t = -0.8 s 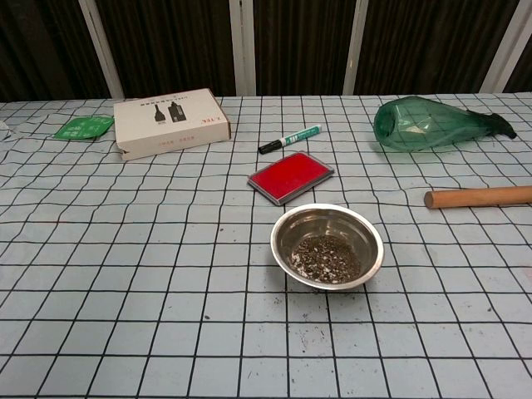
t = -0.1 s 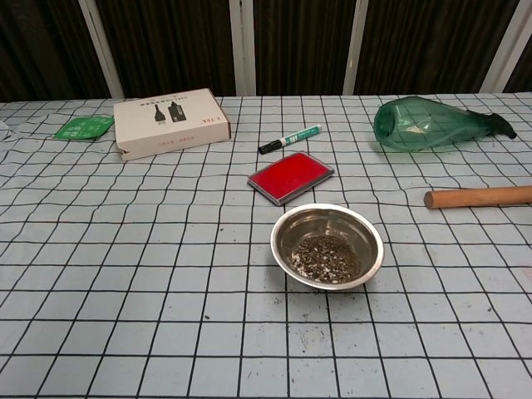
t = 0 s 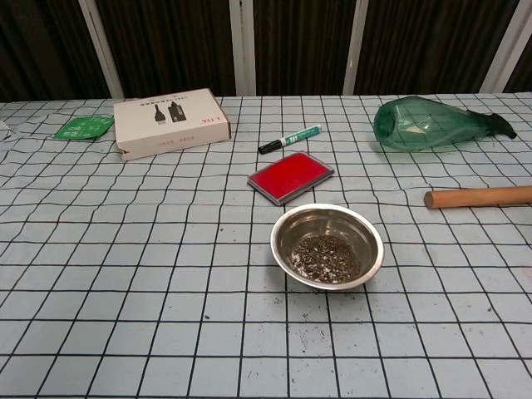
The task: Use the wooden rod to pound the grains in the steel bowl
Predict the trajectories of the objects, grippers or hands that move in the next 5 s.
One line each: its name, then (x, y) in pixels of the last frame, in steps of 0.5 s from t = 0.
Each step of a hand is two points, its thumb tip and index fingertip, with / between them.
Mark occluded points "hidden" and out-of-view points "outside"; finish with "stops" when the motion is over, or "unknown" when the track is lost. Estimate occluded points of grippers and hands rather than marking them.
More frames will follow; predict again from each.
wooden rod: (492, 196) (492, 196) (492, 196) (492, 196) (492, 196) (492, 197) (492, 196) (488, 188) (485, 174) (484, 154) (455, 118)
five-fingered robot hand: outside (505, 197)/(480, 153) (494, 199)/(469, 159) (475, 203)/(455, 172) (462, 210)/(450, 184) (454, 211)/(445, 189) (449, 207)/(441, 189) (445, 193)/(437, 175) (443, 172)/(436, 151) (453, 138)/(450, 112) (451, 68)/(459, 32)

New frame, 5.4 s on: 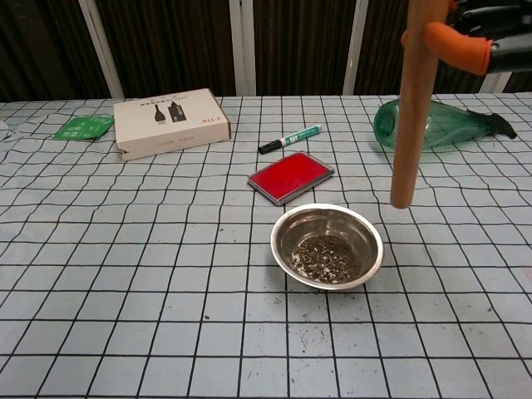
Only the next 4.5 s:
wooden rod: (415, 94) (333, 149) (332, 160) (333, 153) (332, 144) (333, 169) (333, 150) (415, 100) hidden (477, 202)
five-fingered robot hand: (427, 30)/(434, 0) (331, 97)/(341, 42) (325, 115)/(336, 66) (327, 107)/(339, 59) (327, 94)/(340, 46) (326, 123)/(338, 78) (326, 102)/(339, 55) (412, 51)/(423, 15) outside (517, 168)/(494, 90)

